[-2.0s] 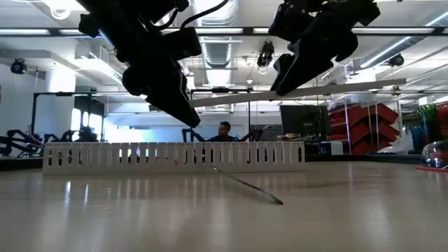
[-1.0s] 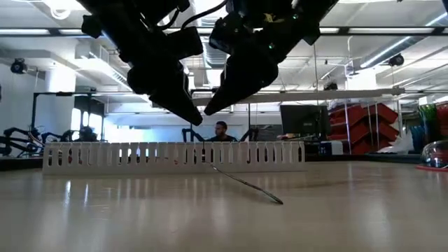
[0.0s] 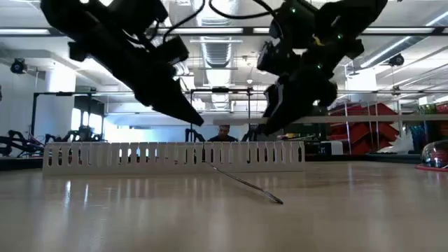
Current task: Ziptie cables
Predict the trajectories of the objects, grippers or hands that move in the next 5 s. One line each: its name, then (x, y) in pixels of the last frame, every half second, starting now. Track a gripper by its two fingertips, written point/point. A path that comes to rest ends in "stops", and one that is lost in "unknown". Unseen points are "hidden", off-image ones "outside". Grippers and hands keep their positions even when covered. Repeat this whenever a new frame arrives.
white slotted cable duct: (174, 158) (174, 158) (168, 158) (163, 158) (164, 158) (163, 158) (158, 158) stops
long white duct cover: (354, 119) (339, 127) (343, 130) (343, 127) (343, 127) (343, 127) (342, 127) (344, 129) (345, 130) (346, 139) (341, 139)
thin metallic zip tie: (246, 184) (246, 184) (239, 185) (193, 185) (119, 185) (146, 185) (153, 186) (168, 187) stops
left gripper: (200, 126)/(204, 122) (214, 157)/(218, 153) (208, 174)/(211, 169) (197, 173)/(201, 168) (184, 166)/(189, 162) (164, 153)/(170, 144) (166, 174)/(168, 156) (166, 173)/(168, 159) (166, 173)/(168, 161) stops
right gripper: (266, 135)/(262, 130) (273, 145)/(265, 139) (277, 149)/(270, 141) (277, 146)/(269, 139) (277, 146)/(268, 139) (276, 146)/(268, 139) (276, 147)/(268, 140) (278, 153)/(271, 141) (279, 153)/(271, 142) (282, 157)/(274, 145) (284, 157)/(275, 146)

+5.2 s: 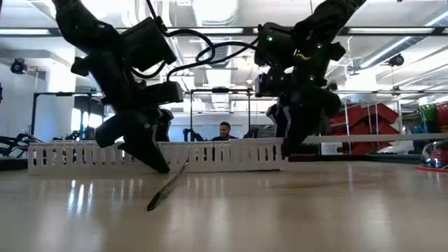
white slotted cable duct: (158, 157) (158, 157) (158, 157) (158, 157) (155, 158) (151, 158) (145, 158) (140, 158) stops
long white duct cover: (339, 139) (334, 135) (330, 131) (331, 130) (344, 130) (354, 126) (351, 127) (351, 137) stops
thin metallic zip tie: (169, 186) (175, 186) (182, 186) (183, 185) (187, 186) (182, 186) (164, 186) (154, 187) stops
left gripper: (167, 173)/(169, 162) (167, 173)/(169, 162) (167, 174)/(169, 162) (167, 174)/(168, 162) (165, 174)/(167, 162) (161, 174)/(163, 161) (153, 174)/(157, 161) (148, 174)/(152, 162) stops
right gripper: (284, 157)/(275, 146) (285, 156)/(274, 145) (286, 154)/(274, 144) (286, 154)/(274, 144) (293, 154)/(281, 145) (296, 145)/(285, 139) (292, 141)/(282, 135) (293, 154)/(282, 147) stops

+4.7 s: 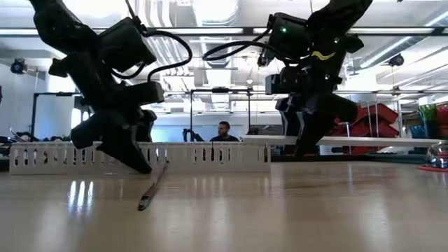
long white duct cover: (354, 141) (351, 139) (342, 141) (341, 124) (340, 131) (329, 139) (328, 141) (336, 141) (346, 141) (351, 142) (350, 134)
thin metallic zip tie: (154, 187) (155, 187) (159, 186) (155, 184) (153, 185) (131, 188) (155, 187) (166, 186) (169, 185) (173, 186) (173, 186)
right gripper: (298, 157)/(286, 150) (292, 155)/(282, 148) (286, 157)/(277, 148) (284, 146)/(275, 139) (281, 153)/(273, 144) (280, 156)/(270, 145) (281, 156)/(271, 145) (285, 157)/(275, 147) (289, 158)/(281, 150) (294, 158)/(284, 151) (293, 155)/(283, 148)

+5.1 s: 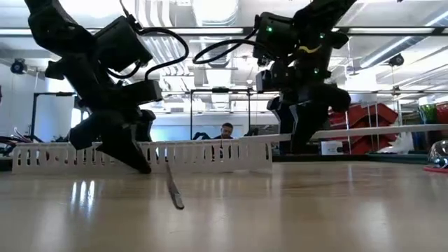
long white duct cover: (350, 132) (339, 143) (338, 142) (336, 141) (336, 138) (336, 139) stops
thin metallic zip tie: (173, 186) (163, 188) (165, 188) (167, 188) (173, 188) (176, 188) (175, 188) (174, 188) (170, 188) (158, 170) (167, 190)
left gripper: (148, 174)/(152, 162) (146, 174)/(150, 162) (146, 174)/(151, 162) (147, 174)/(151, 162) (149, 174)/(153, 162) (150, 174)/(153, 162) (150, 174)/(154, 162) (151, 174)/(154, 162) (151, 174)/(155, 162) (158, 165)/(164, 157) (161, 147)/(171, 141)
right gripper: (293, 154)/(282, 148) (291, 158)/(279, 152) (289, 158)/(277, 152) (287, 157)/(275, 151) (283, 156)/(274, 148) (282, 157)/(273, 148) (281, 160)/(271, 150) (279, 160)/(270, 150) (278, 159)/(270, 150) (278, 147)/(270, 142) (264, 150)/(255, 141)

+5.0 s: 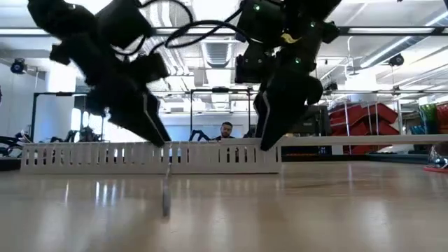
white slotted cable duct: (150, 158) (131, 159) (132, 159) (139, 158) (140, 158) (141, 158) (134, 158) stops
long white duct cover: (334, 141) (326, 140) (327, 141) (328, 141) (327, 141) (319, 140) (310, 141) (313, 141) (313, 141) (306, 141) (298, 141)
thin metallic zip tie: (167, 190) (138, 194) (140, 194) (146, 194) (144, 194) (150, 193) (130, 192) (102, 193) (99, 194) (113, 195) (116, 195)
left gripper: (161, 147)/(171, 141) (180, 131)/(190, 130) (182, 162)/(187, 145) (186, 167)/(188, 152) (186, 169)/(187, 155) (188, 169)/(189, 155) (172, 169)/(174, 147) (144, 146)/(156, 139) (133, 148)/(150, 141) (137, 171)/(144, 154) (140, 176)/(143, 159)
right gripper: (264, 150)/(255, 141) (224, 146)/(222, 139) (225, 147)/(223, 141) (224, 146)/(221, 140) (223, 146)/(221, 140) (200, 146)/(198, 141) (186, 146)/(184, 140) (190, 146)/(187, 140) (190, 146)/(188, 140) (185, 146)/(183, 140) (183, 146)/(181, 140)

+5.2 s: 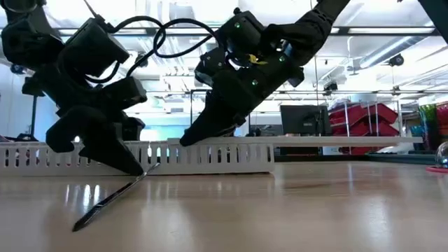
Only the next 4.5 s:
white slotted cable duct: (132, 158) (132, 158) (131, 159) (133, 159) (134, 159) (140, 159) (149, 159) (150, 158) (147, 158) (143, 159)
long white duct cover: (295, 141) (295, 141) (297, 141) (300, 141) (295, 141) (278, 141) (274, 141) (274, 141) (270, 141) (266, 141)
thin metallic zip tie: (115, 195) (118, 195) (116, 195) (121, 194) (128, 194) (133, 195) (149, 194) (162, 192) (163, 192) (165, 192)
left gripper: (141, 176)/(143, 160) (141, 175)/(144, 161) (140, 175)/(143, 161) (142, 176)/(145, 161) (145, 175)/(147, 161) (149, 175)/(152, 161) (146, 164)/(153, 151) (131, 158)/(140, 143) (121, 172)/(127, 152) (128, 175)/(131, 160)
right gripper: (183, 146)/(181, 140) (178, 147)/(176, 141) (167, 148)/(165, 141) (169, 148)/(167, 141) (165, 147)/(162, 141) (150, 146)/(147, 141) (145, 146)/(143, 141) (147, 147)/(145, 142) (145, 147)/(143, 142) (142, 147)/(140, 141)

